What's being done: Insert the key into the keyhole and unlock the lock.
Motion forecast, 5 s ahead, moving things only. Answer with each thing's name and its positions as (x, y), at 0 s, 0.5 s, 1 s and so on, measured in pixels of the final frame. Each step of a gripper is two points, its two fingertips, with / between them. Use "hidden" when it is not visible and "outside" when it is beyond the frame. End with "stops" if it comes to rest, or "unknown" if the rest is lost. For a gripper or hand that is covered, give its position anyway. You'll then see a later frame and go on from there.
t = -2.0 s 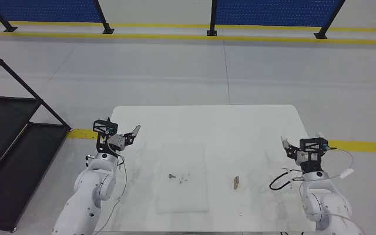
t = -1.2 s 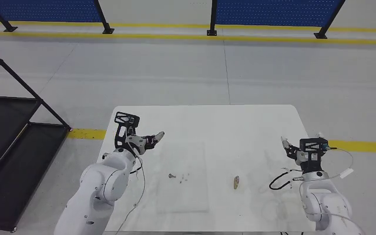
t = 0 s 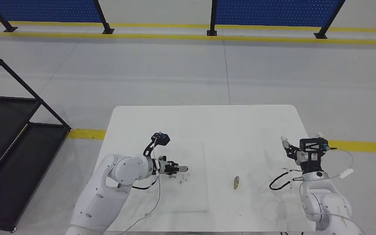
small silver key: (172, 176) hidden hidden hidden hidden hidden (168, 171) (169, 162) (171, 156) (164, 153) (160, 151)
robot's left gripper: (164, 163)/(189, 170) (163, 172)/(189, 177) (165, 173)/(185, 177) (169, 174)/(181, 176) (174, 176)/(176, 176) (175, 174)/(175, 174) (167, 171)/(167, 171) (171, 160)/(172, 160) (172, 155)/(172, 156) (162, 151)/(162, 151) (160, 149)/(160, 149)

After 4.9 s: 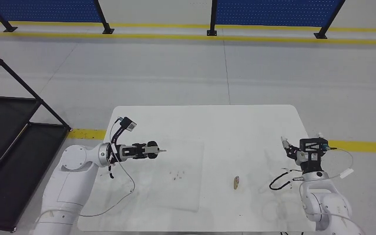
robot's right gripper: (279, 138)/(319, 135) (259, 137)/(298, 124) (242, 165)/(273, 145) (236, 170)/(266, 154) (233, 175)/(266, 162) (222, 181)/(253, 173) (219, 184)/(249, 176) (218, 184)/(248, 177) (222, 183)/(253, 177) (224, 185)/(248, 181) (228, 185)/(241, 182)

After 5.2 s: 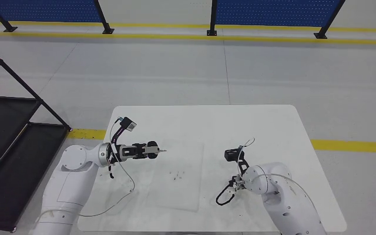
small silver key: (160, 151) (160, 151) (160, 151) (160, 151) (160, 151) (160, 151) (160, 151) (180, 156) (191, 155) stops
brass padlock: (236, 183) (234, 182) (229, 173) (223, 172) (218, 162) (214, 154) (215, 151) (215, 151) (213, 152) (209, 157) (206, 159)
robot's left gripper: (160, 149)/(160, 149) (160, 149)/(160, 149) (160, 149)/(160, 149) (160, 149)/(160, 149) (160, 149)/(160, 149) (160, 149)/(160, 149) (160, 149)/(160, 149) (181, 155)/(181, 155) (191, 152)/(191, 152) stops
robot's right gripper: (229, 185)/(238, 183) (231, 183)/(232, 183) (225, 173)/(226, 173) (221, 172)/(221, 172) (218, 168)/(218, 168) (210, 152)/(210, 152) (211, 149)/(211, 150) (211, 149)/(211, 150) (210, 151)/(210, 151) (205, 156)/(205, 156) (202, 158)/(202, 158)

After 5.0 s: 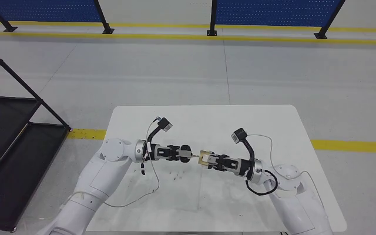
small silver key: (193, 156) (192, 155) (189, 153) (186, 154) (182, 143) (181, 135) (185, 132) (186, 131) (187, 130) (190, 144) (191, 151)
robot's left gripper: (193, 154)/(193, 154) (193, 155)/(193, 155) (187, 151)/(187, 151) (187, 155)/(187, 155) (181, 142)/(181, 143) (180, 137)/(180, 137) (187, 133)/(187, 133) (185, 132)/(185, 132) (185, 131)/(185, 131) (190, 146)/(190, 146) (190, 153)/(190, 153)

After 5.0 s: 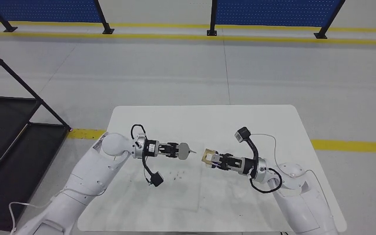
small silver key: (191, 151) (189, 152) (189, 153) (190, 155) (191, 156) (191, 157) (192, 158) (194, 159) (194, 156) stops
brass padlock: (209, 157) (210, 161) (208, 161) (206, 161) stops
robot's left gripper: (190, 153)/(190, 153) (187, 153)/(187, 153) (188, 157)/(188, 157) (190, 158)/(190, 158) (190, 158)/(190, 158) (191, 159)/(191, 159) (191, 160)/(191, 160) (193, 161)/(193, 161) (186, 150)/(190, 155) (178, 136)/(183, 158) (182, 127)/(182, 162)
robot's right gripper: (205, 157)/(205, 157) (206, 161)/(206, 161) (202, 160)/(201, 160) stops

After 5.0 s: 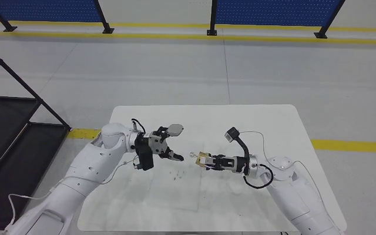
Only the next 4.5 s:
robot's left gripper: (182, 127)/(182, 162) (188, 124)/(184, 165) (185, 130)/(180, 167) (184, 123)/(183, 158) (182, 122)/(181, 139) (183, 149)/(182, 146) (188, 155)/(187, 149) (192, 157)/(188, 147) (192, 157)/(187, 148) (188, 156)/(187, 155)

